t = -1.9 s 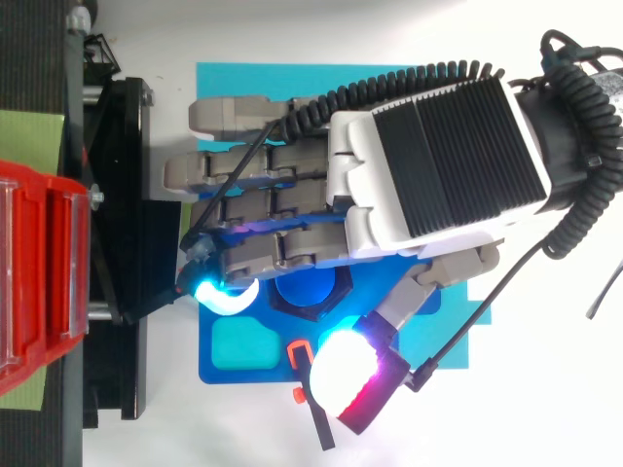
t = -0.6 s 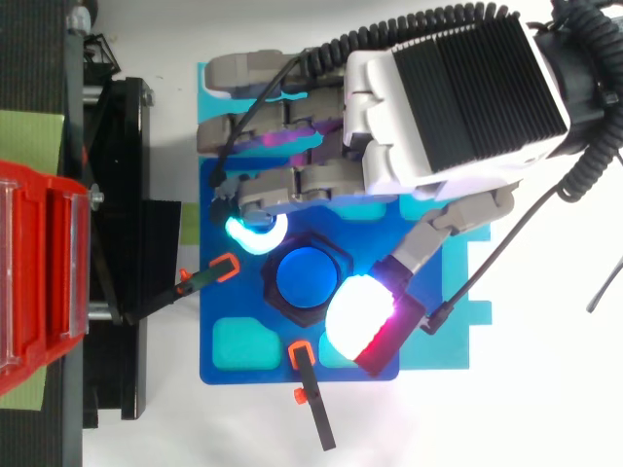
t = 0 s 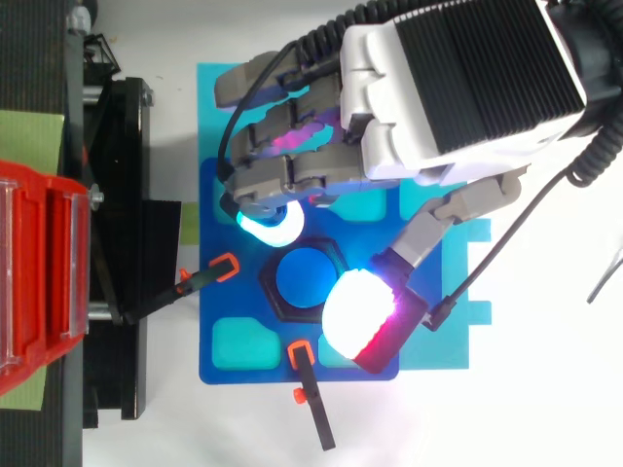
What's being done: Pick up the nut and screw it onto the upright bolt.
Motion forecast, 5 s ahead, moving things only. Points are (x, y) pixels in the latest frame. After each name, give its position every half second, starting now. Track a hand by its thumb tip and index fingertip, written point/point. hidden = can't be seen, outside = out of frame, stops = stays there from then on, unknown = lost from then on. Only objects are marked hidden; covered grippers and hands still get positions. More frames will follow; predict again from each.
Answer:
five-fingered robot hand with glowing fingertips: (345, 312)/(274, 233) (339, 318)/(227, 227) (338, 362)/(216, 268) (337, 366)/(222, 272) (338, 366)/(238, 273) (340, 343)/(255, 254) (342, 319)/(272, 234) (345, 309)/(256, 224) (350, 305)/(224, 232) (346, 349)/(214, 281) (339, 384)/(213, 313)

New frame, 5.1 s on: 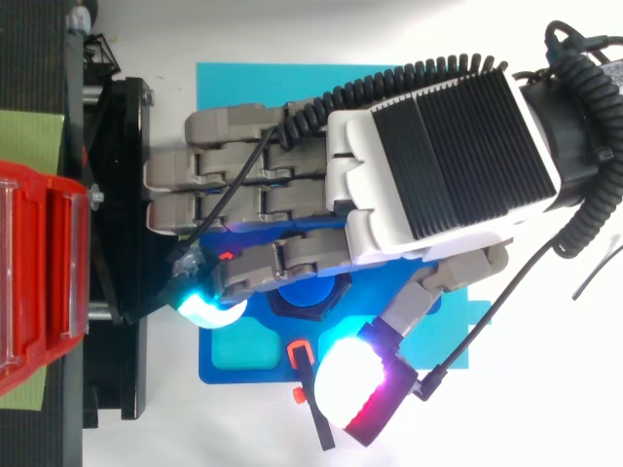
five-fingered robot hand with glowing fingertips: (338, 385)/(212, 314) (341, 375)/(227, 307) (345, 356)/(237, 291) (350, 335)/(245, 272) (354, 315)/(253, 254) (363, 293)/(264, 227) (371, 288)/(223, 210) (351, 310)/(234, 239) (347, 331)/(226, 258) (345, 325)/(222, 253) (347, 315)/(234, 248)

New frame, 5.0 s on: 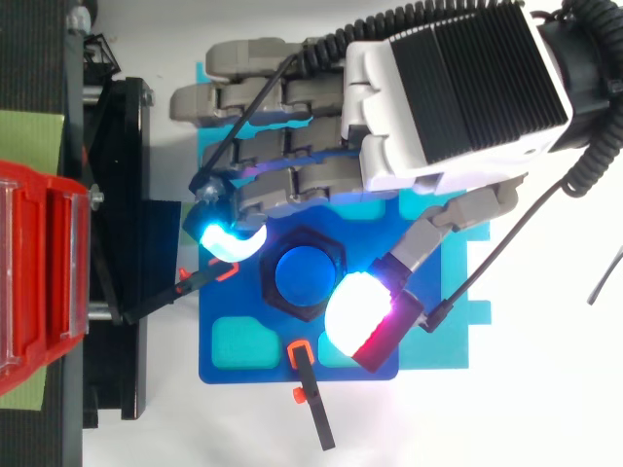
five-fingered robot hand with glowing fingertips: (347, 315)/(234, 248) (355, 303)/(254, 242) (354, 301)/(264, 236) (355, 295)/(282, 224) (356, 289)/(303, 219) (360, 274)/(286, 205) (368, 268)/(231, 186) (354, 344)/(219, 262) (349, 357)/(222, 276) (348, 351)/(225, 271) (348, 346)/(236, 267)

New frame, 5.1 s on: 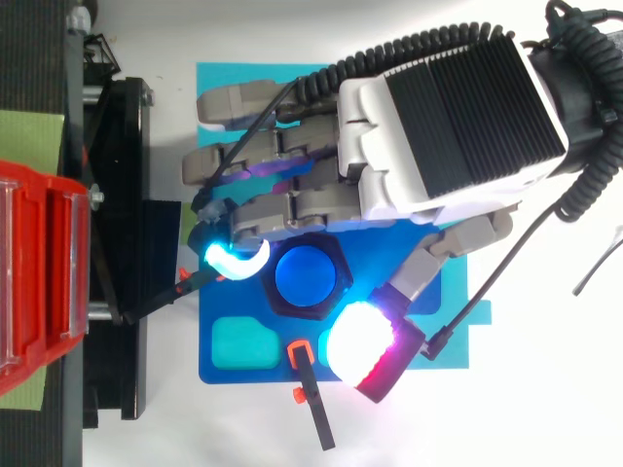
five-fingered robot hand with glowing fingertips: (349, 345)/(238, 267) (349, 334)/(253, 253) (354, 315)/(267, 234) (361, 300)/(268, 227) (366, 289)/(229, 212) (355, 332)/(225, 261) (356, 341)/(239, 270) (358, 320)/(253, 247) (363, 296)/(270, 227) (363, 296)/(269, 223) (362, 307)/(238, 227)

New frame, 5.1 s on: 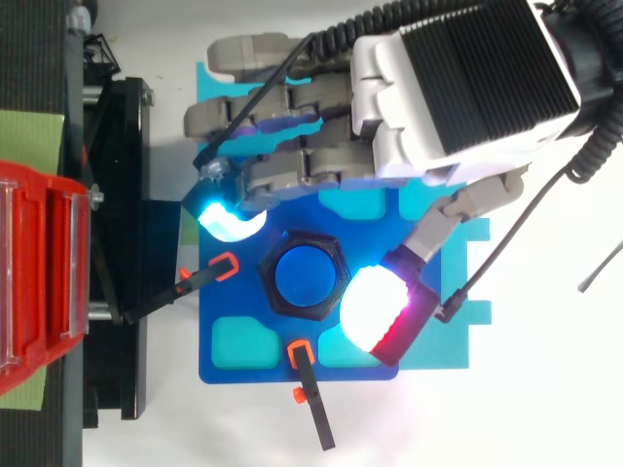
five-fingered robot hand with glowing fingertips: (362, 309)/(232, 228) (364, 314)/(239, 235) (367, 318)/(246, 243) (369, 323)/(253, 250) (370, 317)/(261, 245) (371, 316)/(263, 244) (376, 294)/(244, 214) (459, 263)/(305, 184) (594, 223)/(474, 139) outside outside

